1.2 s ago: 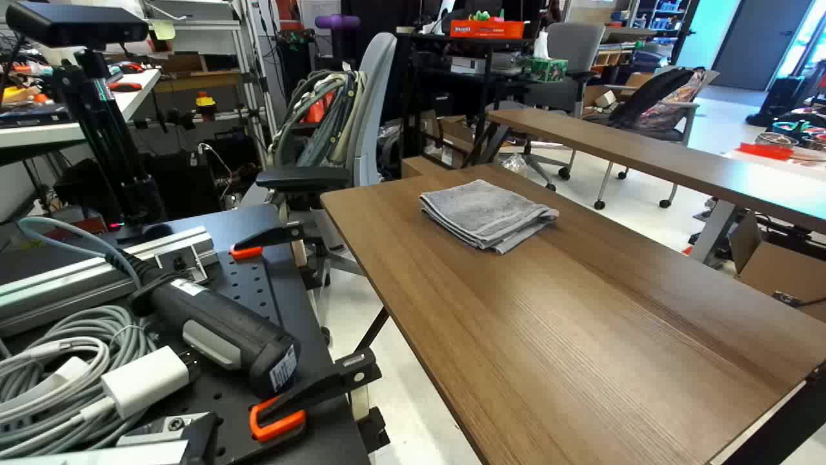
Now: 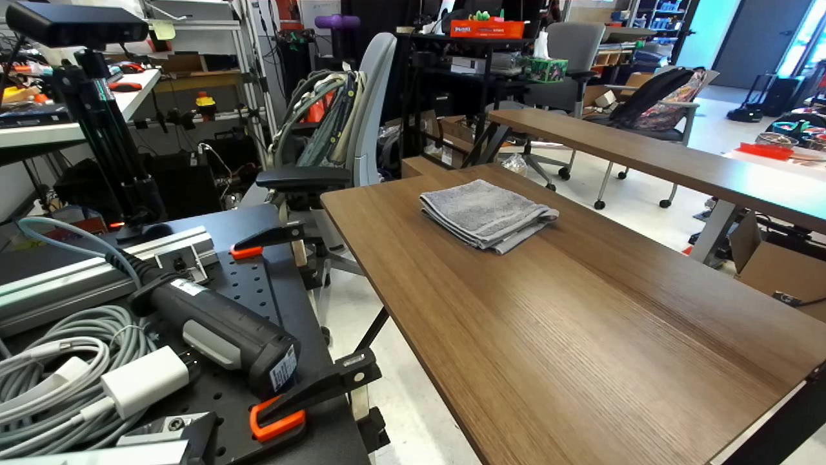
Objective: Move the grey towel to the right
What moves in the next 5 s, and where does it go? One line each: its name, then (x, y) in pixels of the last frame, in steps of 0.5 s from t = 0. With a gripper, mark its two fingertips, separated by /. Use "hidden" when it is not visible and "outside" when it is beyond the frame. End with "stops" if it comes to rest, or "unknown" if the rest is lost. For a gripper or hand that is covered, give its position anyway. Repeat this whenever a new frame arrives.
folded grey towel: (488, 214) (488, 214) (488, 214) (488, 214) (488, 214) (488, 214) (488, 214) (488, 214) (489, 215) (494, 218) (507, 225)
gripper: outside outside outside (479, 105)/(438, 94) (474, 168)/(436, 158) (491, 179)/(454, 167) (487, 191)/(450, 177) (490, 211)/(452, 195) (499, 224)/(460, 207) (508, 232)/(469, 216) (521, 236)/(480, 220)

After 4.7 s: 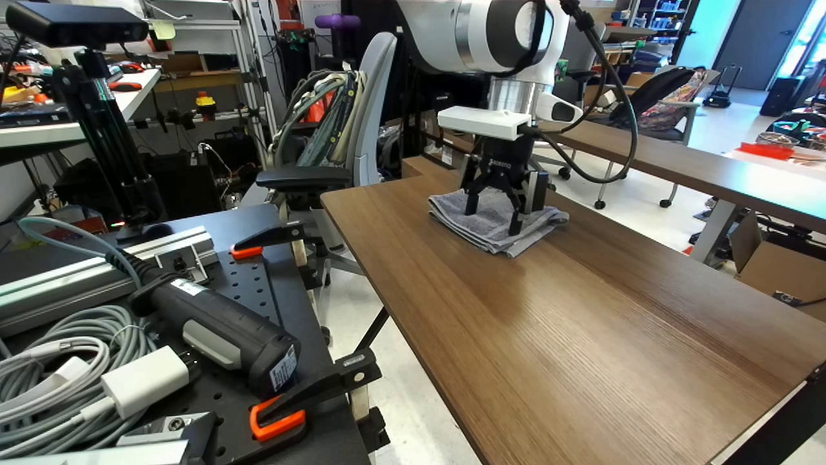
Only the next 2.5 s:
folded grey towel: (498, 220) (515, 230) (542, 245) (553, 252) (564, 258) (572, 262)
gripper: (513, 233)/(473, 217) (531, 242)/(488, 225) (557, 262)/(510, 240) (583, 285)/(535, 254) (596, 288)/(548, 253) (593, 234)/(545, 208)

